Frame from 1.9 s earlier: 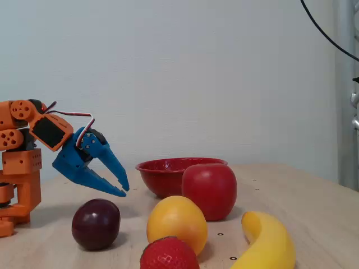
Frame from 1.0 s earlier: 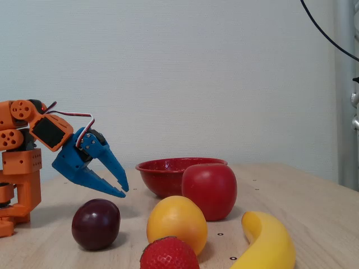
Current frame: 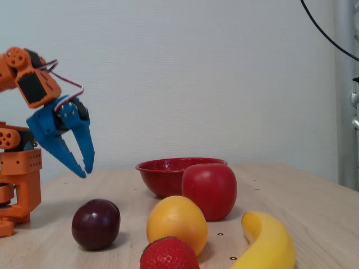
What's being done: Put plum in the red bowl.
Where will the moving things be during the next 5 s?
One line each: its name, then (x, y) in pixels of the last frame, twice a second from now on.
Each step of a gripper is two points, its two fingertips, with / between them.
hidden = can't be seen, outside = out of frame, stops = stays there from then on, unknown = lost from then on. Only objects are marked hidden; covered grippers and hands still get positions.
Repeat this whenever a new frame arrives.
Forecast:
blue robot gripper: (85, 177)/(89, 172) (87, 172)/(93, 168) (77, 171)/(109, 160) (60, 184)/(141, 150) (59, 207)/(158, 154) (59, 221)/(159, 169) (60, 233)/(160, 181) (66, 243)/(165, 190) (69, 247)/(161, 204) (67, 246)/(142, 227) (69, 244)/(132, 234)

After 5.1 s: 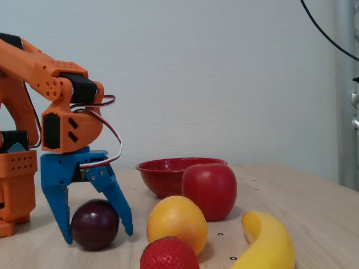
dark purple plum: (95, 225) (94, 225) (93, 219) (103, 190) (115, 155) (128, 120) (143, 120) (166, 143) (196, 175) hidden hidden
blue robot gripper: (70, 243)/(131, 235) (71, 243)/(128, 235) (68, 237)/(126, 232) (81, 207)/(134, 201) (97, 172)/(144, 163) (113, 137)/(155, 125) (133, 138)/(164, 120) (163, 162)/(181, 138) (164, 159)/(182, 133) (163, 122)/(166, 117) (152, 147)/(154, 141)

